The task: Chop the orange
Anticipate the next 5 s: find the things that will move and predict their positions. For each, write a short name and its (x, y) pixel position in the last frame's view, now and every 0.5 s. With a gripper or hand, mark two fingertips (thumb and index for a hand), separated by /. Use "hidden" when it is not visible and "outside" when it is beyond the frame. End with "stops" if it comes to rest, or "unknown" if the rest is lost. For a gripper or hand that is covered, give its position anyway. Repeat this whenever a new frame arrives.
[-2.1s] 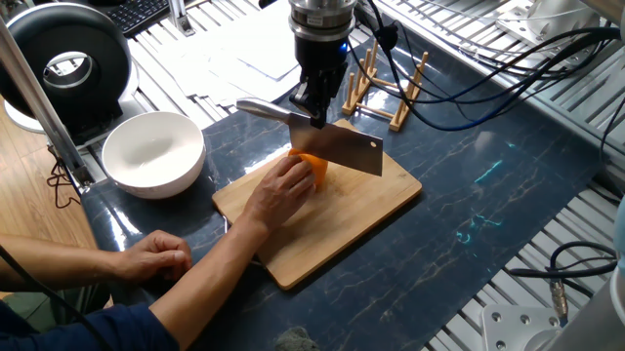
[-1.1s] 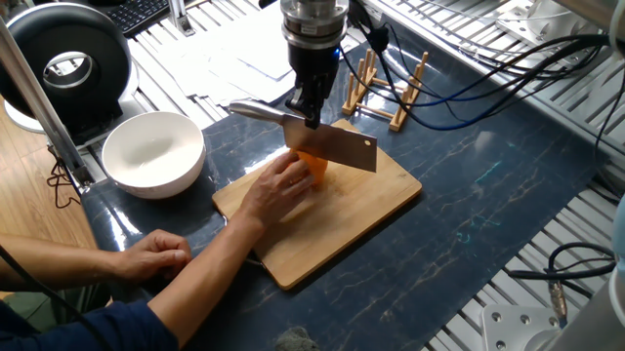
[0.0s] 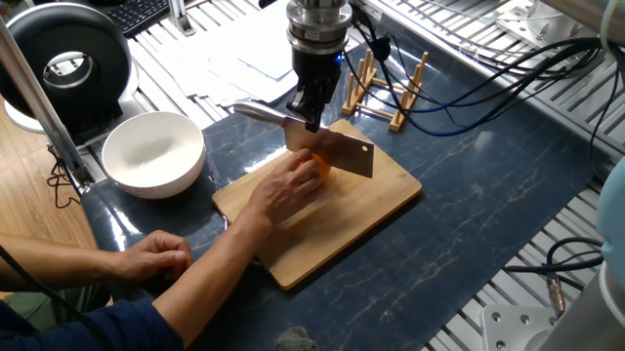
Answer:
steel cleaver: (314, 141) (311, 143) (308, 145) (305, 147) (301, 147) (299, 148) (296, 148) (292, 147) (296, 145) (302, 142) (327, 123)
orange half: (307, 173) (306, 174) (306, 175) (306, 175) (306, 177) (306, 178) (307, 179) (307, 181) (309, 184) (312, 187) (301, 199)
orange half: (313, 164) (312, 165) (312, 165) (312, 165) (313, 165) (314, 165) (316, 164) (324, 159) (326, 161) (328, 164) (321, 170)
human hand on the right: (285, 163)/(309, 152) (284, 164)/(307, 153) (284, 166)/(307, 155) (284, 167)/(309, 157) (283, 168)/(308, 158) (283, 172)/(309, 161) (284, 173)/(311, 163) (286, 175)/(311, 166) (287, 178)/(317, 176) (289, 181)/(324, 188) (277, 194)/(320, 195)
gripper: (312, 130)/(312, 129) (309, 132)/(310, 132) (307, 134)/(307, 133) (305, 135)/(306, 135) (302, 136)/(302, 136) (298, 137)/(298, 137) (295, 138)/(295, 138) (291, 138)/(291, 138) (290, 137)/(290, 137) (301, 129)/(302, 129) (328, 112)/(328, 111)

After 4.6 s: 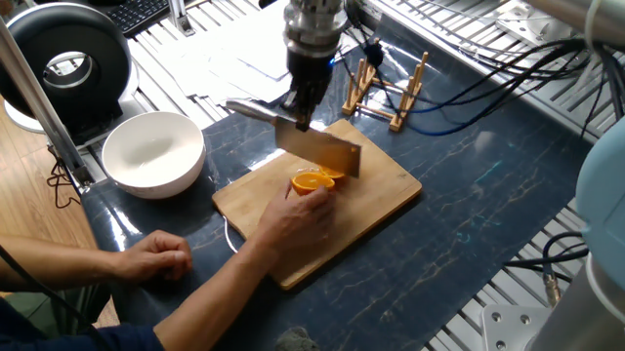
steel cleaver: (304, 141) (332, 118) (349, 99) (361, 75) (365, 64) (366, 64) (366, 64) (369, 74) (374, 84) (375, 92) (374, 94)
orange half: (312, 187) (298, 202) (292, 212) (292, 223) (287, 225) (279, 218) (271, 214) stops
orange half: (328, 165) (319, 172) (311, 178) (302, 185) (305, 179) (309, 175) stops
human hand on the left: (186, 255)/(188, 267) (186, 256)/(190, 266) (216, 239)/(230, 233) (279, 202)/(314, 165) (270, 205)/(301, 173) (218, 229)/(237, 209) (177, 249)/(186, 237) (160, 245)/(170, 238) (159, 245)/(167, 240) stops
human hand on the right: (289, 181)/(325, 190) (274, 197)/(318, 196) (268, 210)/(316, 202) (267, 222)/(318, 209) (264, 219)/(315, 207) (251, 214)/(303, 204) (241, 210)/(294, 202) (243, 247)/(262, 234) (234, 310)/(242, 308) (236, 317)/(243, 315) (237, 317)/(244, 315)
gripper: (303, 128)/(304, 128) (331, 109)/(332, 109) (352, 85)/(352, 84) (362, 65)/(362, 65) (367, 56)/(367, 55) (367, 54)/(367, 54) (367, 62)/(368, 62) (372, 69)/(372, 68) (377, 81)/(377, 81) (376, 88)/(377, 86) (372, 97)/(377, 82)

